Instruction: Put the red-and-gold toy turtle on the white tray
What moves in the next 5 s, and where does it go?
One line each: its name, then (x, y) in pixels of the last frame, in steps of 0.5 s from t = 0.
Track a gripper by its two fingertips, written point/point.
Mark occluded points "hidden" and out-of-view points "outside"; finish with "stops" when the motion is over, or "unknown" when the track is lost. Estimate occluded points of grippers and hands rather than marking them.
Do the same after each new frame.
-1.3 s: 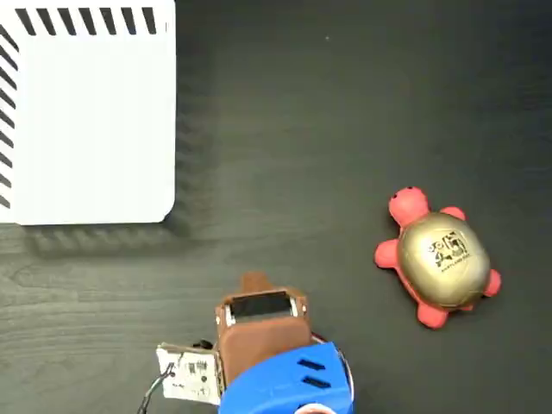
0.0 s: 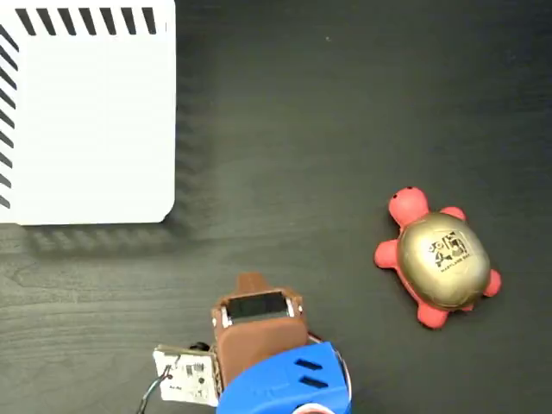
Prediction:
brown robot gripper: (250, 273)/(252, 282) (309, 243)/(306, 260) (368, 213)/(361, 238) (425, 186)/(413, 220) (460, 201)/(430, 260) (473, 214)/(430, 285) (467, 218)/(420, 290) (457, 216)/(412, 285) (452, 218)/(408, 284) (457, 225)/(417, 289) (456, 228)/(418, 290)

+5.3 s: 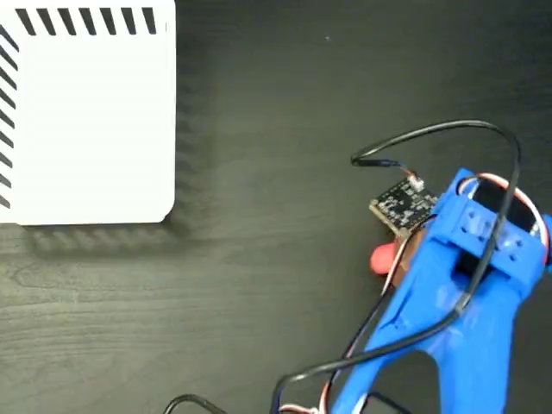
red-and-gold toy turtle: (436, 258) (363, 195) (291, 133) (207, 102) (116, 93) (77, 96) (77, 106) (83, 117) (90, 130) (93, 135) (93, 135)
brown robot gripper: (455, 229)/(418, 291) (376, 163)/(354, 231) (297, 97)/(290, 171) (207, 66)/(214, 140) (109, 57)/(130, 130) (68, 61)/(94, 131) (67, 73)/(93, 139) (69, 79)/(96, 148) (66, 72)/(97, 156) (74, 47)/(106, 129) (108, 4)/(132, 60)

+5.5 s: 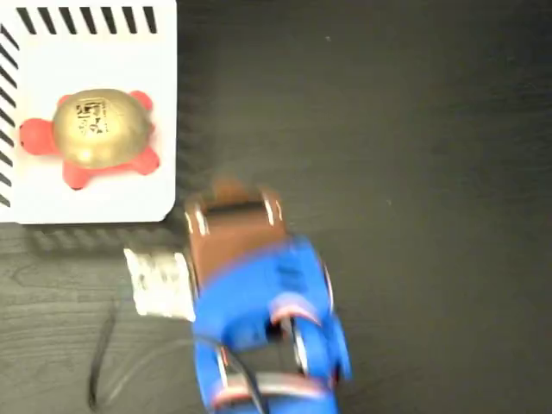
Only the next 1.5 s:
brown robot gripper: (228, 179)/(232, 198) (248, 260)/(250, 269) (253, 274)/(255, 283) (252, 273)/(254, 282)

